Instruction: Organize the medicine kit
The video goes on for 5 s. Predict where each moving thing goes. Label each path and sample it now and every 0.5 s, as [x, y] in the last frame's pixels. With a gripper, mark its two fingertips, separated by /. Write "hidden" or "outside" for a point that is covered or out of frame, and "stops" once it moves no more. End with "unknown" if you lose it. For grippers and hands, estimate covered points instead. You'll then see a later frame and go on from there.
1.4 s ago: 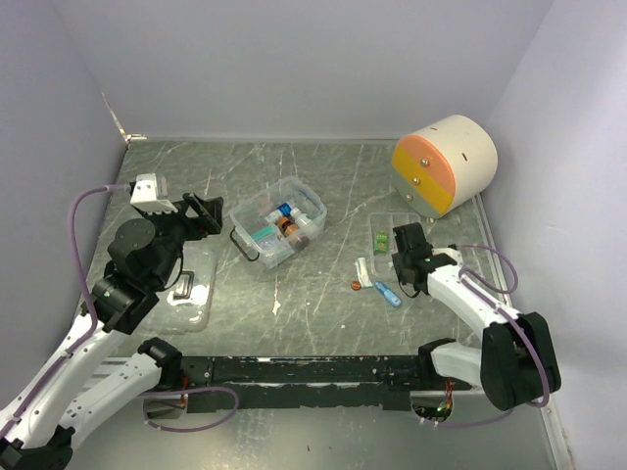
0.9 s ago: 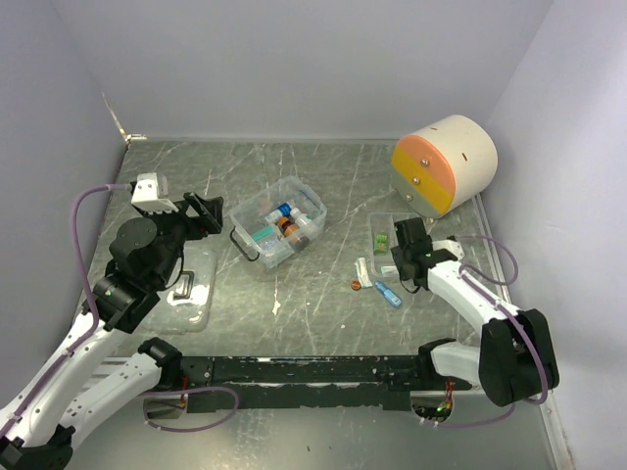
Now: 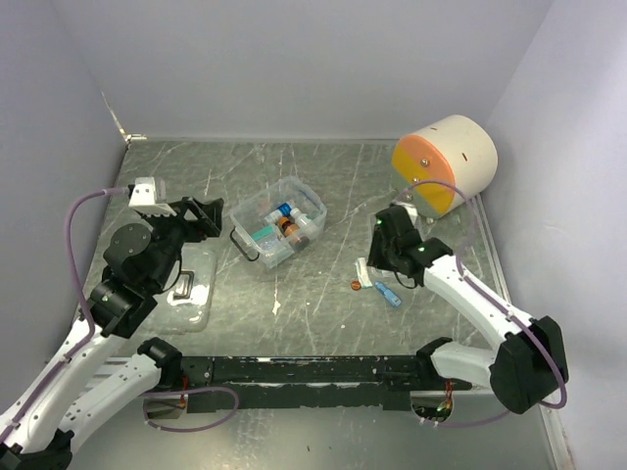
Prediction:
white gauze packet: [363, 272] [363, 272] [363, 272] [363, 272] [361, 267] [360, 254] [381, 250] [394, 258] [392, 263] stops
robot's right gripper: [371, 258]/[384, 261] [358, 264]/[366, 263] [354, 262]/[360, 261] [356, 264]/[360, 264] [358, 263]/[359, 263] [359, 238]/[360, 238] [387, 234]/[388, 234] [408, 248]/[409, 249] [401, 256]/[402, 257] [401, 264]/[402, 265] [406, 264]/[406, 265]

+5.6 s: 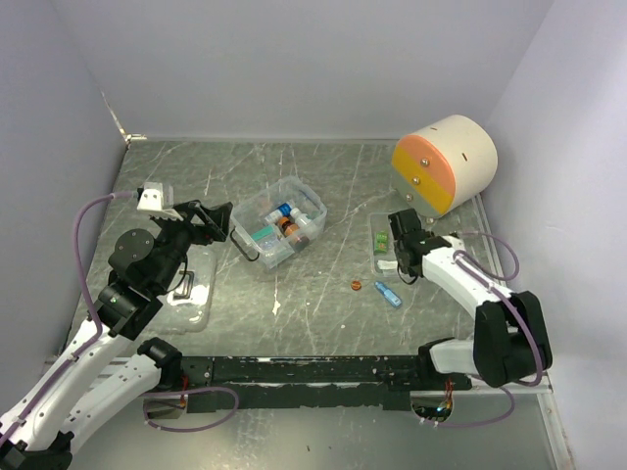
robot's right gripper: [405, 250]/[408, 259] [387, 241]/[398, 249] [359, 256]/[377, 259] [361, 255]/[372, 257] [356, 259]/[370, 260] [350, 281]/[366, 280] [353, 284]/[362, 284] [352, 282]/[363, 281] [353, 279]/[362, 278] [387, 248]/[395, 250] [425, 245]/[431, 250]

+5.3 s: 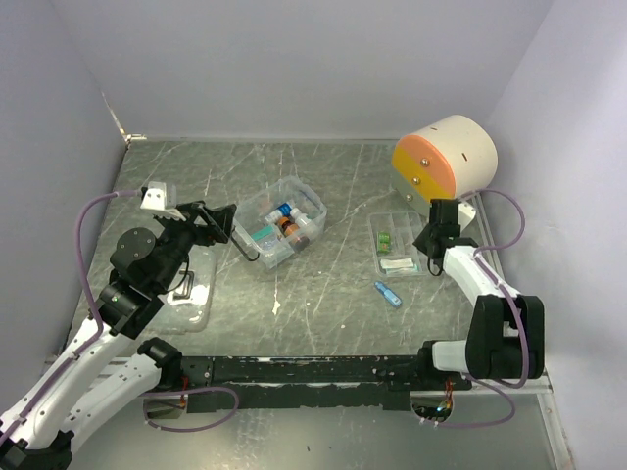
white gauze packet: [397, 263] [397, 263] [397, 263] [394, 265] [394, 268] [395, 270] [395, 270] [395, 270] [395, 270] [392, 268] [384, 264]
robot's right gripper: [422, 243]/[429, 247] [422, 240]/[428, 245] [421, 243]/[427, 247] [414, 243]/[420, 247] [411, 243]/[418, 247] [406, 249]/[418, 255] [405, 242]/[418, 246] [391, 248]/[402, 249] [390, 249]/[400, 250] [386, 246]/[396, 247] [387, 245]/[392, 245]

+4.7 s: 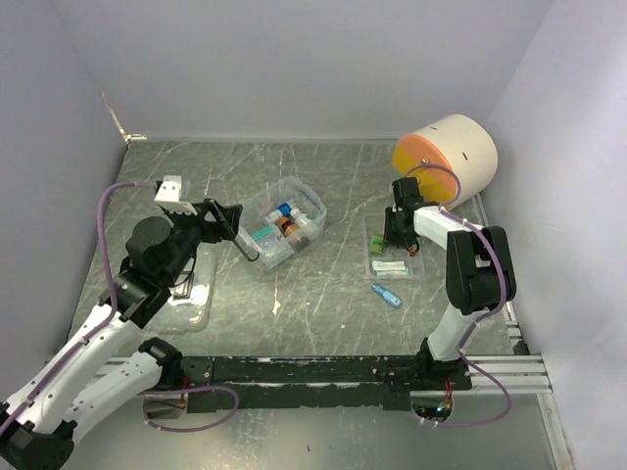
white gauze packet: [389, 265] [380, 263] [374, 259] [370, 261] [371, 262] [371, 260] [371, 258] [356, 242] [322, 235] stops
small round red tin: [412, 252] [407, 251] [400, 246] [397, 248] [398, 250] [399, 249] [400, 248] [387, 233] [353, 227] stops
clear divided tray: [393, 247] [387, 244] [380, 239] [377, 240] [378, 241] [379, 239] [380, 236] [365, 218] [330, 212] stops
clear medicine box: [278, 222] [278, 222] [278, 222] [280, 224] [287, 236] [291, 239] [294, 242] stops
robot's left gripper: [210, 202]/[239, 204] [224, 191]/[254, 194] [242, 189]/[267, 191] [257, 203]/[272, 205] [259, 227]/[268, 228] [264, 236]/[282, 236] [214, 204]/[245, 212] [193, 218]/[225, 219] [234, 235]/[254, 232] [265, 229]/[272, 227] [267, 233]/[275, 232]
robot's right gripper: [387, 245]/[394, 246] [383, 243]/[388, 244] [375, 239]/[380, 239] [372, 239]/[377, 240] [374, 240]/[379, 240] [381, 241]/[386, 241] [383, 246]/[389, 247] [361, 215]/[366, 216] [327, 210]/[333, 211] [327, 212]/[333, 213] [327, 215]/[332, 216]

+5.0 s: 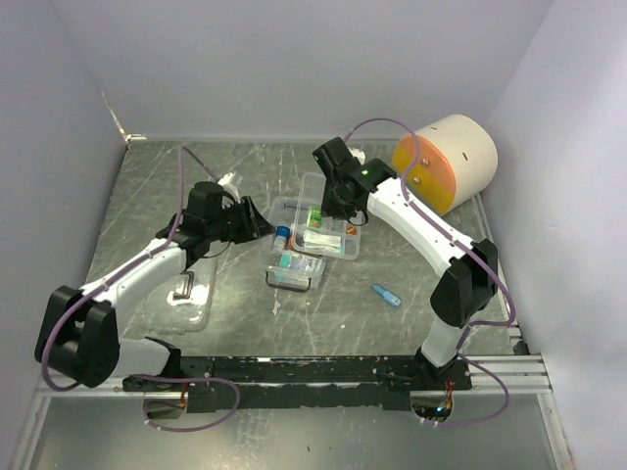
white gauze packet: [322, 239] [325, 239] [328, 241] [329, 245] [312, 252] [311, 255] [313, 258] stops
small round red tin: [351, 230] [354, 231] [357, 231] [357, 233] [338, 237] [336, 240] [338, 242] stops
clear divided tray: [328, 216] [331, 216] [334, 217] [334, 221] [315, 229] [313, 234] [314, 237] stops
clear medicine box: [296, 244] [296, 244] [300, 245] [313, 248] stops
robot's left gripper: [266, 232]/[275, 230] [258, 227]/[267, 226] [268, 231]/[269, 231] [277, 241]/[279, 241] [215, 208]/[222, 207] [205, 219]/[214, 218] [206, 222]/[215, 220] [206, 222]/[215, 221] [207, 223]/[216, 222] [204, 225]/[223, 222] [205, 244]/[231, 239]
robot's right gripper: [327, 215]/[332, 216] [330, 214]/[336, 216] [332, 215]/[338, 216] [334, 219]/[340, 220] [314, 228]/[319, 228] [309, 232]/[314, 231] [314, 236]/[320, 235] [312, 237]/[317, 237] [312, 239]/[318, 238] [309, 227]/[325, 228] [328, 229]/[343, 230]

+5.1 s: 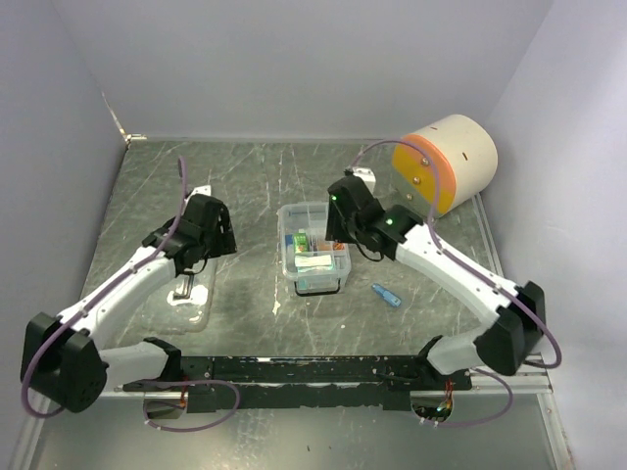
clear lid with black handle: [180, 290] [180, 290] [193, 281] [208, 272] [218, 265] [218, 265] [218, 265] [217, 266] stops
robot's left gripper: [205, 249]/[231, 244] [185, 276]/[215, 263] [185, 286]/[214, 275] [216, 268]/[234, 259] [226, 251]/[250, 247] [225, 252]/[244, 249] [225, 252]/[249, 249] [224, 254]/[248, 250] [223, 257]/[244, 253] [220, 252]/[239, 249] [222, 248]/[241, 243]
robot's right gripper: [330, 229]/[345, 230] [332, 237]/[347, 237] [330, 237]/[344, 236] [333, 234]/[347, 234] [337, 235]/[352, 235] [339, 237]/[353, 237] [339, 237]/[353, 237] [339, 239]/[354, 239] [339, 240]/[353, 240] [337, 240]/[351, 240] [319, 244]/[332, 244]

